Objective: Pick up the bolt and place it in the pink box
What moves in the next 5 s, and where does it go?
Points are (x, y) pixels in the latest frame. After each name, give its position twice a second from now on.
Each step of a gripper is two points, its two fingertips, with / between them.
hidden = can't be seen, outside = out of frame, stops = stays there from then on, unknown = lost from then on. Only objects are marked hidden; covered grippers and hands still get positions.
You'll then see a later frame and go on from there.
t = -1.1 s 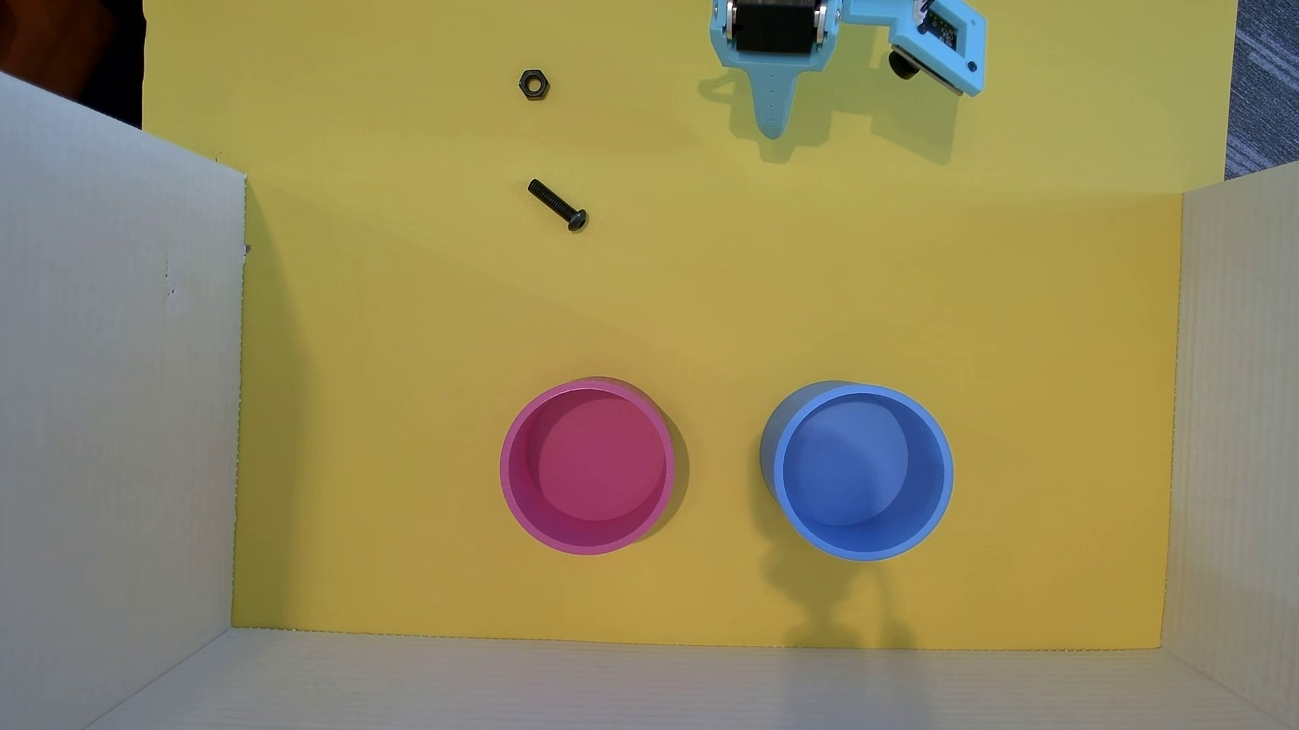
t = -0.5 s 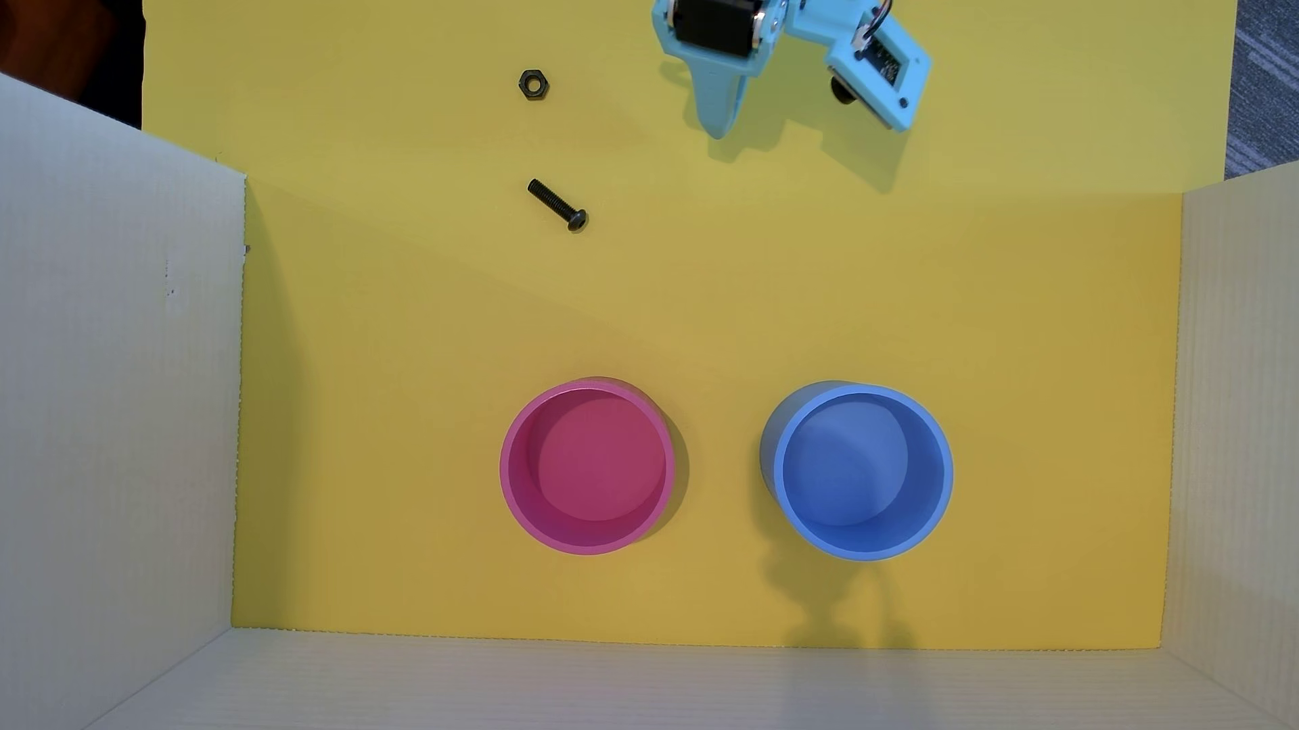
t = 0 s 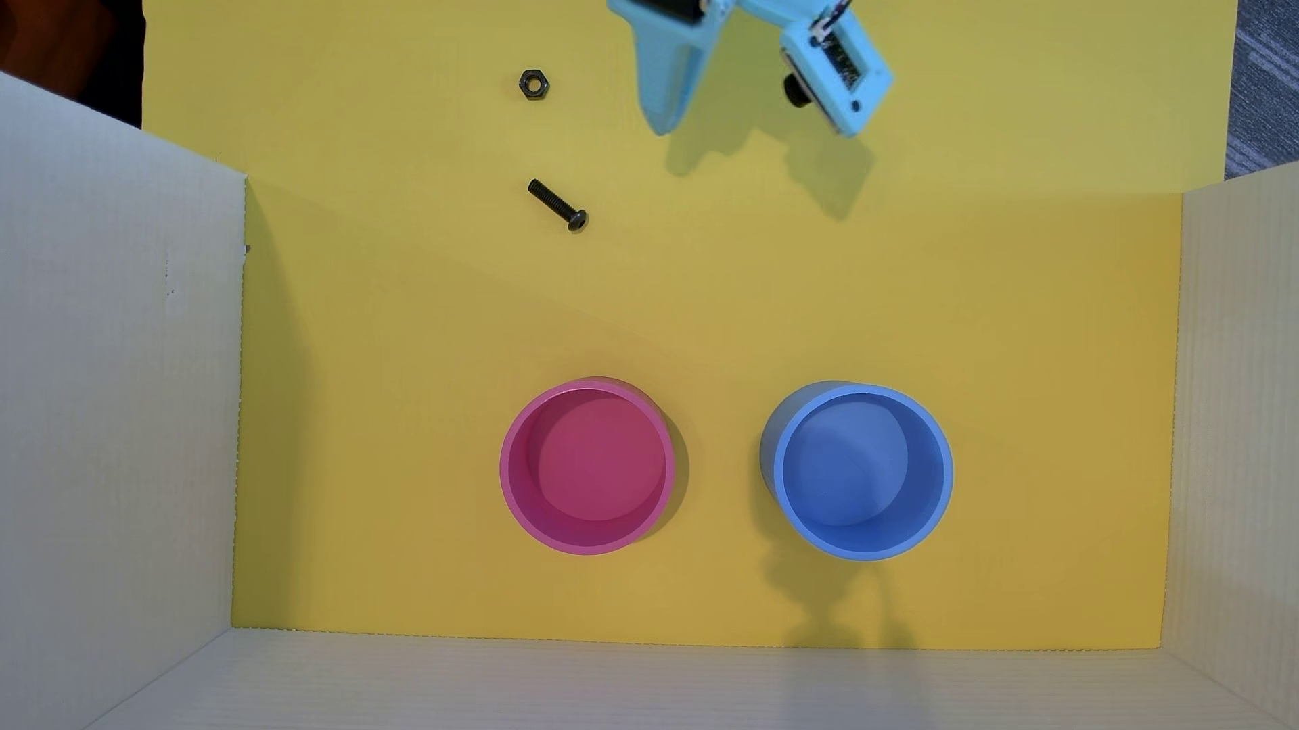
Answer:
black bolt: (558, 205) (558, 205) (558, 205) (558, 205) (558, 205) (558, 205) hidden (520, 203) (572, 282) (587, 373) hidden
gripper: (659, 127)/(659, 128) (606, 114)/(605, 115) (579, 142)/(578, 144) (576, 161)/(561, 191) (569, 174)/(546, 214) (577, 173)/(557, 213) (575, 181)/(573, 186) (536, 203)/(533, 207) (624, 262)/(623, 267) (608, 391)/(607, 397) (623, 459)/(622, 464)

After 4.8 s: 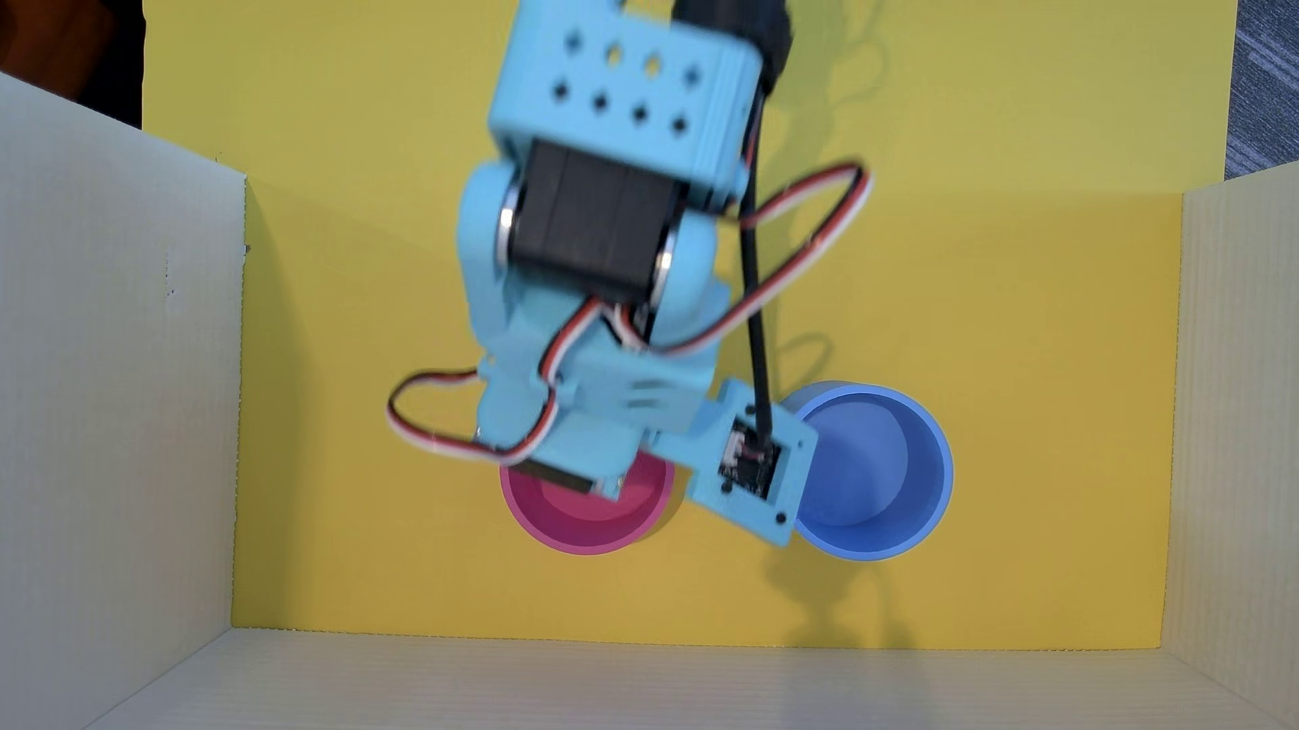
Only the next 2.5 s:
gripper: (600, 436)/(599, 441) (656, 465)/(649, 506) (656, 427)/(655, 429) (689, 285)/(688, 286) (772, 168)/(773, 169) (763, 134)/(763, 134)

